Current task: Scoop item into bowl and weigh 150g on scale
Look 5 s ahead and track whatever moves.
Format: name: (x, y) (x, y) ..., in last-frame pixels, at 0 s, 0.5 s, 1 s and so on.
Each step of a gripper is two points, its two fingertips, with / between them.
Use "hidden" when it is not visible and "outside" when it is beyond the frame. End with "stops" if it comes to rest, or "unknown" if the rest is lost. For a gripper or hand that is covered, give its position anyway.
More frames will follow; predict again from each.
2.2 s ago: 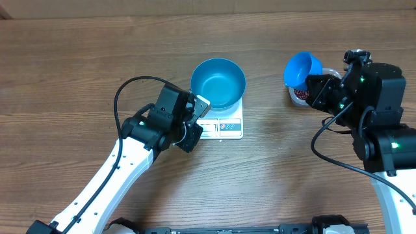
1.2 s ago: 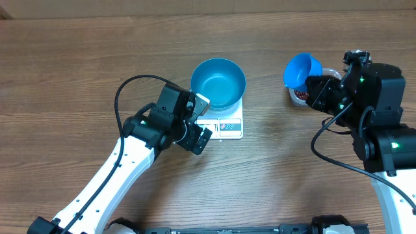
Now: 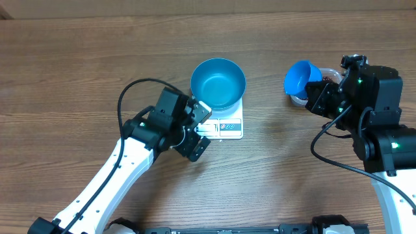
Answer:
blue measuring scoop: (304, 79) (304, 79) (304, 79) (304, 81) (304, 80) (304, 79) (303, 81) (311, 70) (332, 62) (335, 74) (328, 80)
robot's left gripper: (182, 125)/(206, 145) (178, 130)/(202, 150) (173, 132)/(199, 152) (174, 137)/(200, 157) (176, 133)/(202, 153) stops
robot's right gripper: (308, 87)/(308, 87) (308, 87)/(308, 87) (308, 87)/(308, 87) (308, 88)/(308, 88) (308, 87)/(308, 87) (308, 87)/(308, 87) (308, 87)/(308, 87) (314, 71)/(314, 71) (344, 65)/(344, 65) (336, 77)/(336, 77) (331, 83)/(331, 83)

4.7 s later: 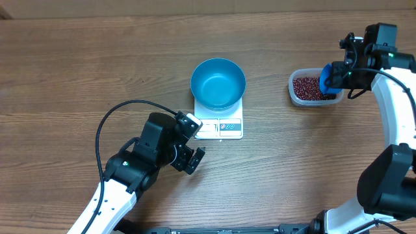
blue measuring scoop: (331, 79) (326, 81) (321, 82) (317, 83) (315, 84) (316, 83) (320, 80) (316, 77) (284, 70) (247, 71) (226, 80)
robot's right gripper: (334, 79)/(334, 79) (327, 85)/(327, 85) (317, 94)/(317, 94) (309, 98)/(309, 98) (309, 100)/(309, 100) (314, 95)/(315, 95) (323, 92)/(323, 92) (321, 89)/(321, 89) (291, 85)/(291, 85) (249, 83)/(249, 83) (230, 90)/(230, 90)

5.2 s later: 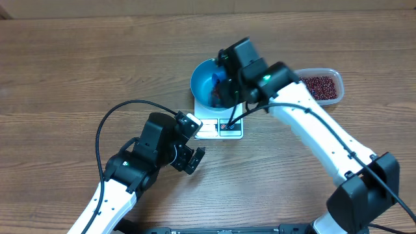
blue measuring scoop: (222, 84) (227, 68) (230, 62) (253, 61) (325, 55) (323, 69) (321, 84) (319, 86) (316, 86) (313, 86) (316, 84)
robot's right gripper: (227, 91)/(227, 91) (230, 77)/(230, 77) (226, 78)/(226, 78) (264, 61)/(264, 61) (328, 69)/(328, 69) (325, 84)/(325, 84) (321, 89)/(321, 89) (305, 94)/(305, 94) (308, 91)/(308, 91) (320, 90)/(320, 90) (330, 87)/(330, 87)

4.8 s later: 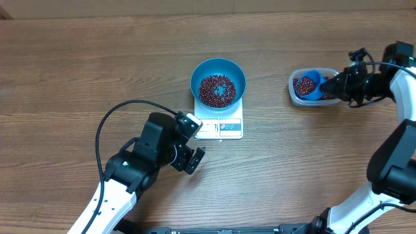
blue measuring scoop: (311, 85) (323, 82) (316, 78) (283, 76) (249, 74) (234, 71) (230, 67) (227, 63) (232, 62) (281, 51) (325, 75)
robot's right gripper: (322, 88)/(322, 88) (334, 87)/(334, 87) (326, 84)/(326, 84) (293, 72)/(293, 72) (258, 72)/(258, 72) (233, 79)/(233, 79) (228, 75)/(228, 75) (227, 74)/(227, 74) (225, 75)/(225, 75) (295, 56)/(295, 56) (334, 78)/(334, 78)

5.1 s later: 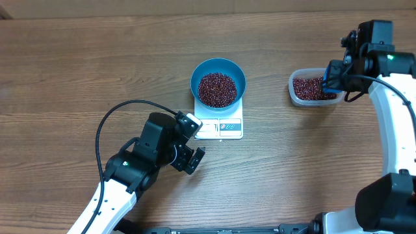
blue measuring scoop: (333, 79) (330, 86) (326, 86) (314, 86) (305, 85) (306, 84) (313, 81) (315, 76) (299, 69) (265, 66) (245, 68)
robot's right gripper: (334, 81)/(334, 81) (330, 89)/(330, 89) (323, 94)/(323, 94) (310, 98)/(310, 98) (301, 99)/(301, 99) (303, 95)/(303, 95) (315, 89)/(315, 89) (322, 87)/(322, 87) (307, 78)/(307, 78) (271, 80)/(271, 80) (254, 78)/(254, 78)

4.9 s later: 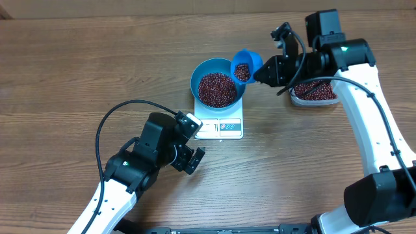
blue measuring scoop: (247, 67) (235, 74) (233, 73) (232, 69) (232, 65) (229, 64) (224, 68) (232, 65) (279, 58) (324, 53) (330, 77)
robot's right gripper: (256, 77)/(256, 77) (242, 80)/(242, 80) (237, 80)/(237, 80) (234, 76)/(234, 76) (235, 74)/(235, 74) (232, 73)/(232, 73) (232, 71)/(232, 71) (228, 70)/(228, 70) (263, 55)/(263, 55) (330, 62)/(330, 62) (331, 80)/(331, 80)

